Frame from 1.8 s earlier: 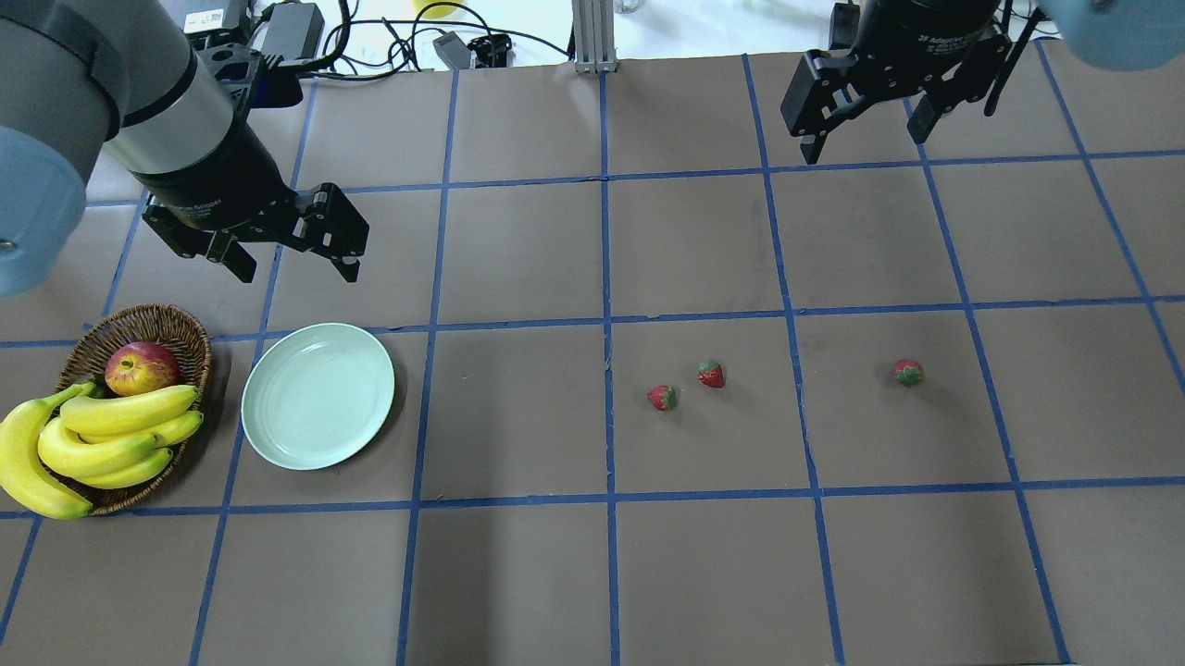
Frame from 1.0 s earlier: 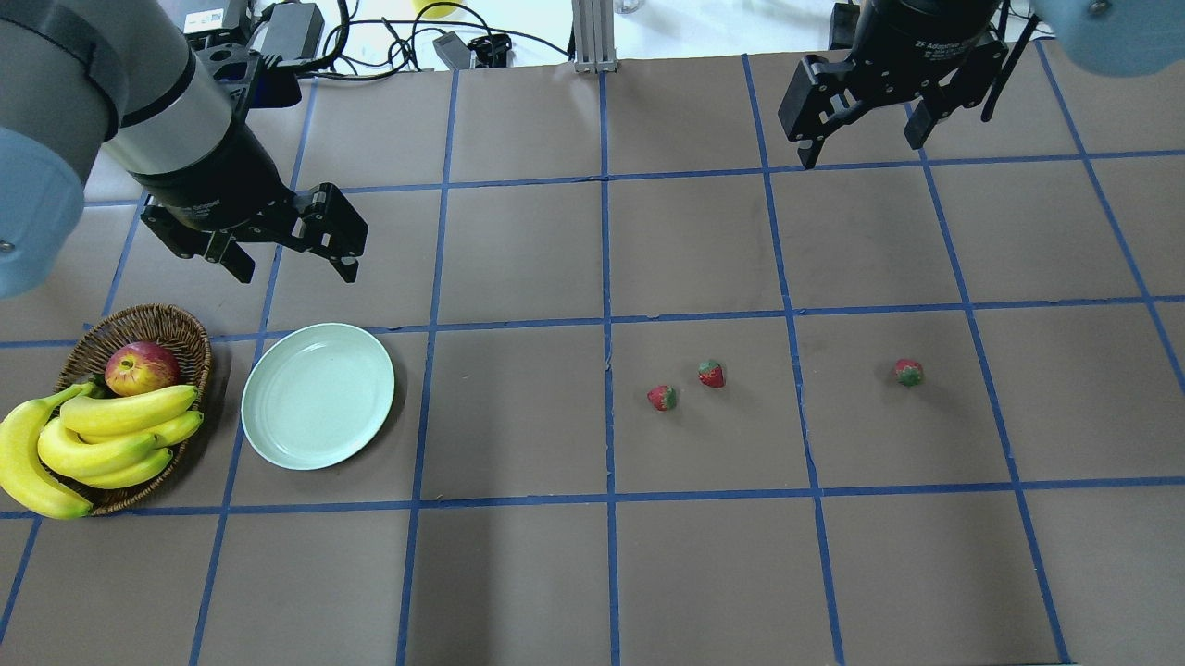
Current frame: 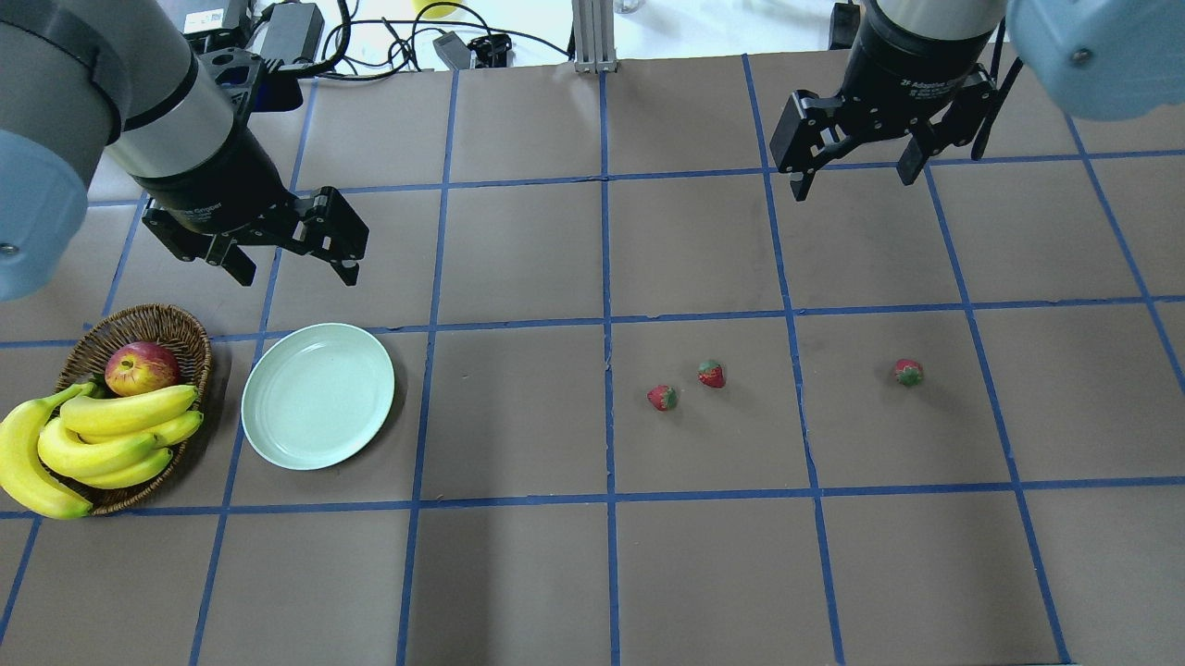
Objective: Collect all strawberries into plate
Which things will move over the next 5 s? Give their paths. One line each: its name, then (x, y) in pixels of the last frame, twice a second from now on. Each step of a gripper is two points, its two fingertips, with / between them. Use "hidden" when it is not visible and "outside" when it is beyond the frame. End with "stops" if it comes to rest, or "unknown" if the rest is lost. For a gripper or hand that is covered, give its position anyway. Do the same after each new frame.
robot's right gripper: (798, 193)/(897, 179) (721, 234)/(816, 235) (638, 328)/(713, 340) (629, 380)/(699, 397) (627, 379)/(693, 398) (628, 383)/(692, 402) (641, 392)/(688, 406) (649, 395)/(686, 405) (657, 390)/(684, 398) (658, 362)/(682, 368) (574, 365)/(599, 373)

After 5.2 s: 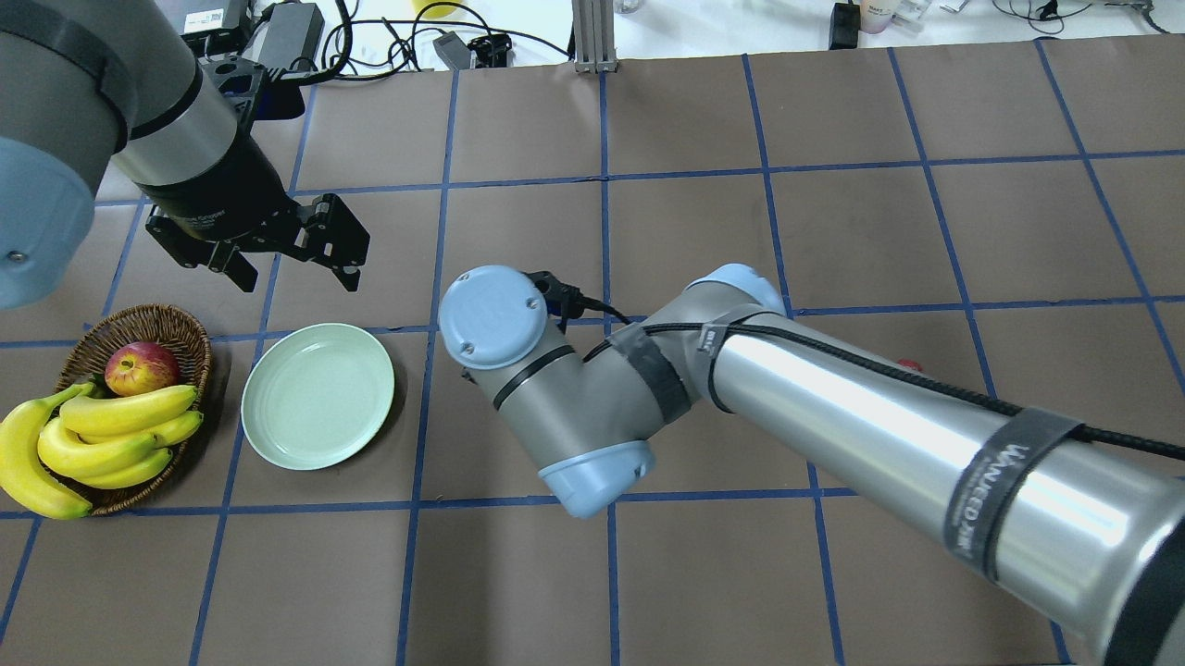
red strawberry: hidden hidden hidden (711, 374) (711, 374) (711, 374) (711, 374) (708, 374) (703, 359) (659, 363) (603, 373)
robot's right gripper: (527, 390)/(551, 398) (492, 418)/(516, 425) (492, 408)/(542, 417) (599, 344)/(670, 347) (689, 357)/(756, 355) (690, 372)/(753, 371) (691, 373)/(746, 372) (687, 376)/(724, 377) (690, 367)/(713, 367) (606, 348)/(629, 352) (535, 394)/(557, 398)

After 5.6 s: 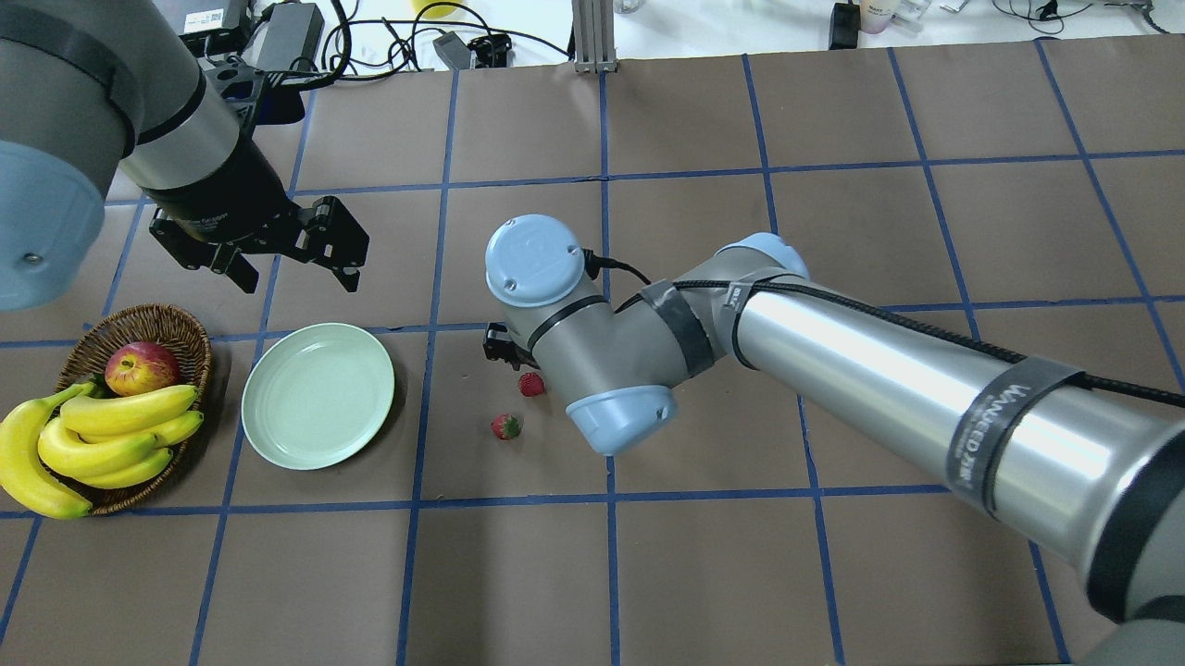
red strawberry: hidden hidden (907, 372) (907, 372) (907, 372) (907, 371) (872, 369) (728, 366) (591, 363) hidden hidden
robot's right gripper: (528, 364)/(586, 373) (684, 298)/(757, 299) (851, 289)/(920, 289) (880, 339)/(946, 345) (875, 368)/(933, 369) (882, 370)/(926, 368) (891, 350)/(915, 348) (778, 280)/(803, 280) (586, 357)/(610, 359) (538, 384)/(561, 387) (540, 388)/(563, 391)

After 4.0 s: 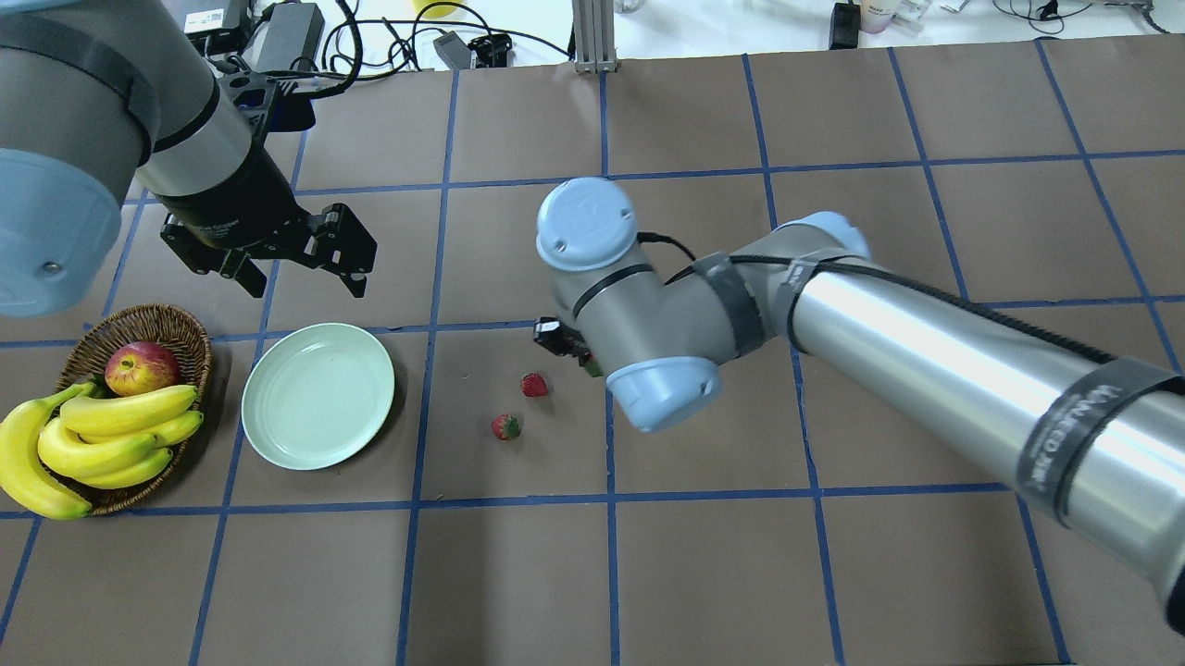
robot's left gripper: (267, 291)/(359, 289) (265, 293)/(357, 291) (265, 293)/(357, 292) (269, 298)/(359, 295) (272, 305)/(361, 301) (273, 312)/(362, 306) (337, 333)/(418, 323) (410, 380)/(483, 369) (443, 416)/(510, 402) (460, 431)/(523, 417) (475, 436)/(522, 425)
robot's right gripper: (592, 353)/(616, 355) (538, 383)/(561, 386) (540, 388)/(563, 391) (532, 382)/(587, 387) (542, 351)/(607, 356) (646, 264)/(722, 266) (751, 128)/(840, 132) (795, 113)/(890, 107) (793, 152)/(884, 143) stops

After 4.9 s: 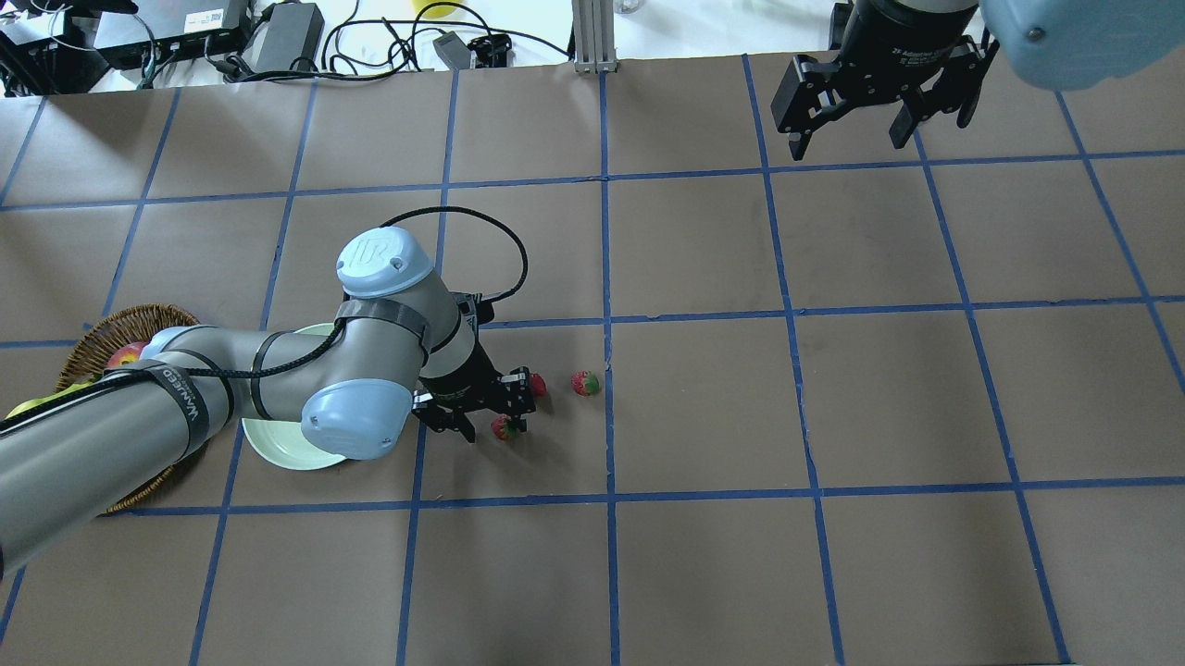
red strawberry: (506, 427) (471, 396) (433, 367) (355, 376) (290, 383) stops
robot's left gripper: (472, 436)/(524, 424) (487, 421)/(511, 416) (424, 371)/(450, 366) (309, 366)/(337, 364) (276, 390)/(306, 389) (260, 370)/(329, 369) (346, 338)/(415, 327) (425, 340)/(487, 312) (479, 358)/(533, 319) (500, 393)/(549, 357) (527, 390)/(546, 376)

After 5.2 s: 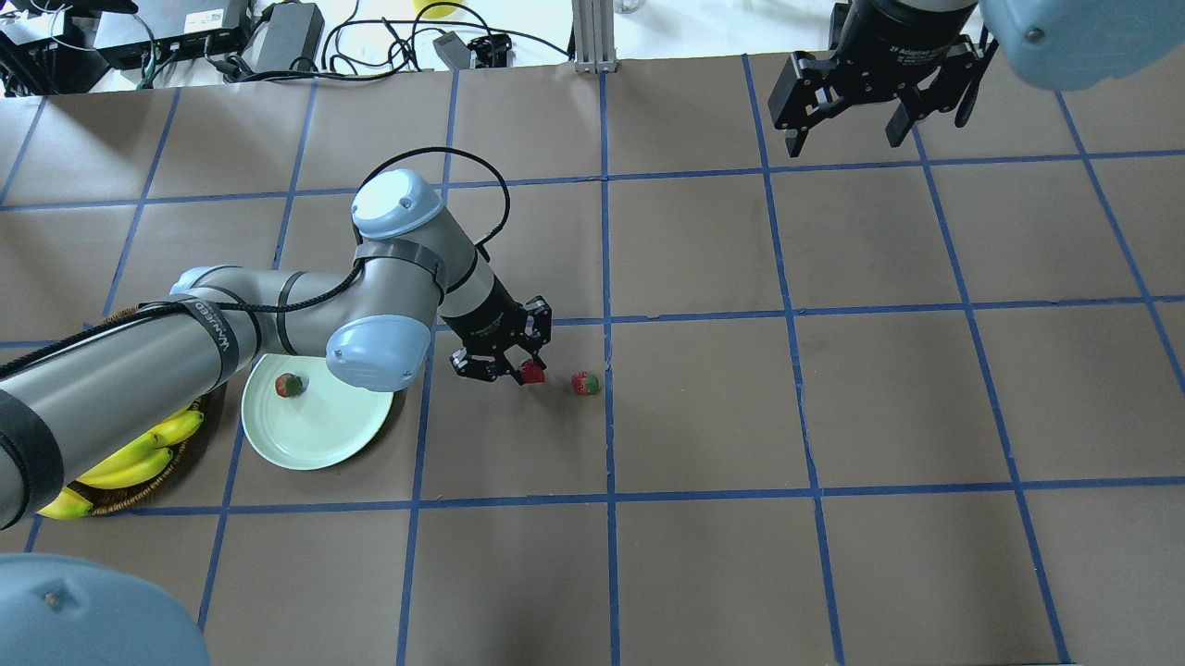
red strawberry: (531, 372) (446, 369) (360, 366) (321, 383) (322, 419) (322, 442) stops
robot's left gripper: (522, 379)/(540, 366) (439, 317)/(460, 307) (332, 343)/(354, 336) (301, 375)/(336, 366) (287, 340)/(354, 321) (389, 298)/(454, 273) (501, 334)/(564, 302) (536, 374)/(590, 334) (540, 397)/(591, 358) (559, 408)/(596, 378) (568, 396)/(587, 381)

